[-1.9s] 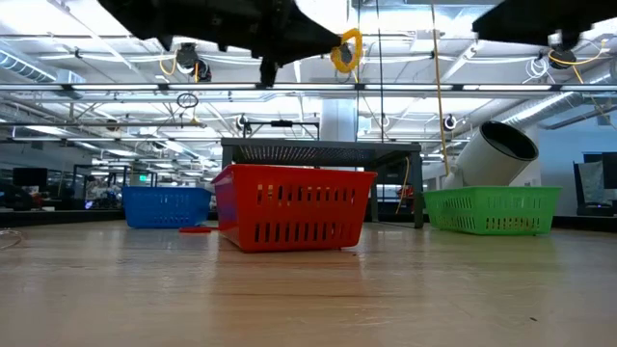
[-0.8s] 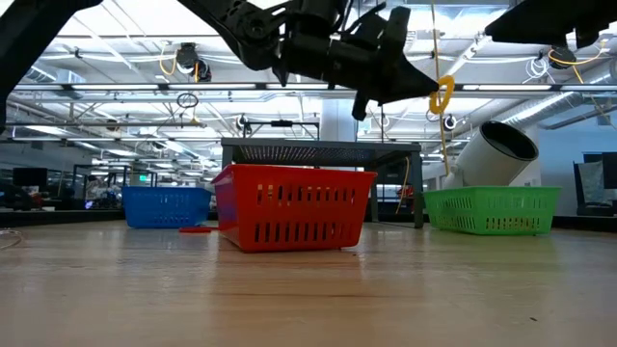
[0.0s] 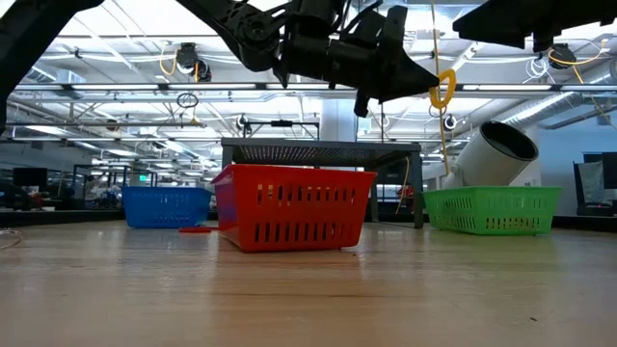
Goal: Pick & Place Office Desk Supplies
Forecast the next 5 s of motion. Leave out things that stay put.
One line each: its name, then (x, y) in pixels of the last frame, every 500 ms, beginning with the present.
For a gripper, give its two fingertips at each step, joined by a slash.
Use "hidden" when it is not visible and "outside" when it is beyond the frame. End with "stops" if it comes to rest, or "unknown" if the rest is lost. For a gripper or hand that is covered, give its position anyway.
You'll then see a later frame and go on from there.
yellow coil wristband: (443, 89) (423, 87) (358, 63) (289, 61) (215, 93) (260, 118) (219, 143) (185, 157) (174, 162) (166, 164) (161, 210)
robot's left gripper: (436, 83)/(438, 79) (418, 77)/(418, 77) (358, 28)/(358, 28) (280, 57)/(280, 57) (214, 86)/(214, 86) (256, 106)/(256, 106) (209, 140)/(209, 140) (182, 144)/(182, 144) (176, 152)/(181, 148) (163, 158)/(171, 155) (159, 159)/(170, 155)
robot's right gripper: (453, 24)/(458, 31) (465, 11)/(467, 21) outside/(467, 3) (457, 4)/(450, 19) (450, 16)/(445, 31) (452, 10)/(445, 26) (451, 12)/(445, 27) (439, 27)/(434, 41) (433, 28)/(428, 41) (431, 33)/(427, 46) (431, 35)/(427, 48)

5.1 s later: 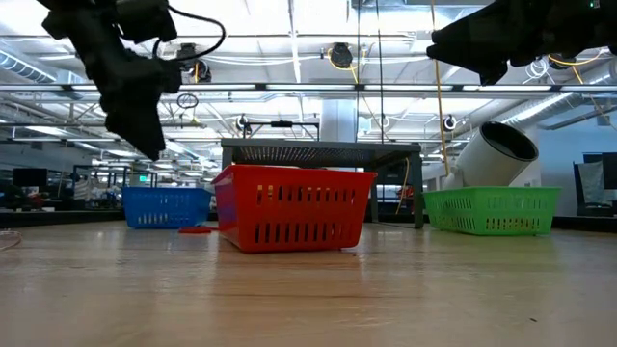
robot's left gripper: (160, 160)/(167, 151) (196, 134)/(192, 121) (192, 174)/(198, 176) (177, 193)/(197, 192) (182, 231)/(206, 231) (194, 238)/(220, 237) (199, 245)/(201, 246) (205, 237)/(205, 237) (226, 160)/(226, 160) (214, 180)/(215, 179) (207, 195)/(207, 200)

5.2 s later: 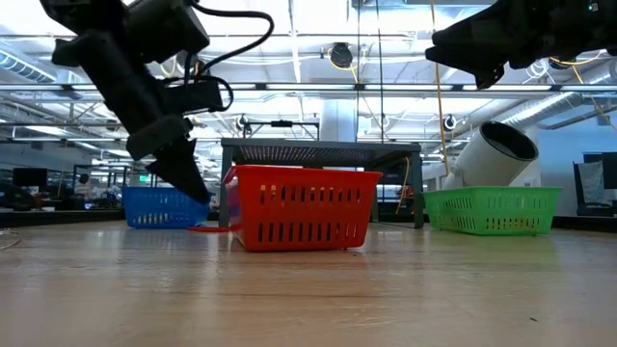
large red rubber band: (211, 228) (211, 228) (214, 219) (218, 210) (242, 164) (281, 92) (320, 21) (354, 21) (401, 23) (433, 31) (436, 54)
robot's left gripper: (208, 197)/(209, 202) (210, 221)/(212, 227) (212, 245)/(213, 249) (220, 229)/(220, 229) (243, 109)/(243, 109) outside outside outside outside outside outside
robot's right gripper: (431, 39)/(426, 52) (432, 43)/(426, 56) (432, 43)/(426, 56) (431, 43)/(426, 56) (431, 41)/(426, 54) (428, 43)/(423, 56) (429, 24)/(423, 39) (427, 26)/(421, 41) stops

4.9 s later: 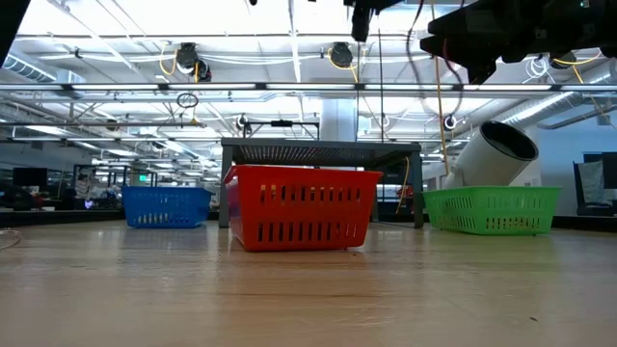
large red rubber band: (436, 52) (438, 60) (441, 71) (455, 107) (481, 128) hidden hidden hidden hidden hidden hidden
robot's left gripper: outside outside outside (412, 18)/outside (374, 28)/(382, 2) (365, 44)/(374, 18) (363, 45)/(371, 18) (323, 75)/(319, 46) (144, 143)/(112, 133) (64, 152)/(28, 142) (8, 163)/outside
robot's right gripper: (426, 28)/(420, 42) (424, 43)/(424, 44) (424, 44)/(424, 44) (432, 83)/(432, 83) (462, 99)/(462, 99) (471, 117)/(473, 120) (487, 127)/(492, 141) (456, 69)/(448, 92) (474, 49)/(452, 74) (466, 41)/(446, 64) (463, 40)/(444, 64)

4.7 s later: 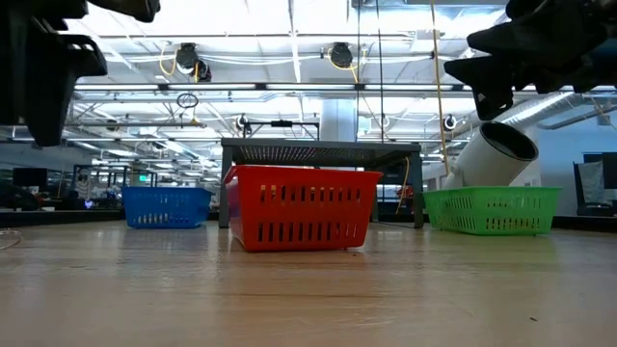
orange coil wristband with key ring: (2, 240) (2, 240) (2, 241) (1, 241) (1, 242) (60, 224) (236, 145) (205, 108) (188, 130) (170, 153) (167, 185)
robot's left gripper: (52, 148)/(11, 131) outside (4, 239)/outside outside outside (116, 195)/(116, 195) (253, 115)/(253, 115) (210, 88)/(210, 88) (180, 88)/(180, 88) (178, 133)/(179, 134) (190, 146)/(191, 146)
robot's right gripper: (463, 42)/(444, 65) (463, 38)/(444, 63) (463, 36)/(444, 61) (463, 36)/(444, 61) (462, 37)/(444, 61) (461, 21)/(443, 47) (455, 17)/(439, 43) (455, 18)/(439, 44) (455, 20)/(439, 46) stops

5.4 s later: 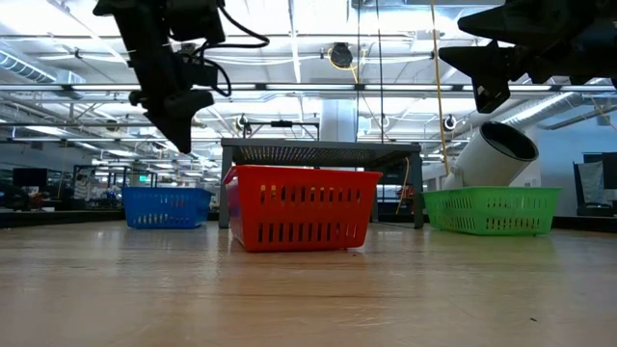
green plastic basket: (492, 210) (492, 210) (492, 210) (492, 210) (492, 210) (492, 210) (493, 210) (494, 210) (494, 205) (498, 181) (501, 162)
robot's left gripper: (186, 152)/(190, 153) (230, 129)/(234, 124) (130, 34)/(114, 12) (131, 14)/outside outside outside outside outside outside stops
robot's right gripper: (455, 25)/(439, 51) (456, 23)/(440, 49) (476, 7)/(458, 30) (447, 29)/(431, 34) (460, 95)/(450, 94) (557, 178)/(540, 175) (534, 184)/(520, 178) (517, 184)/(507, 177) (538, 207)/(528, 201) (535, 205)/(534, 204) (525, 137)/(525, 137)

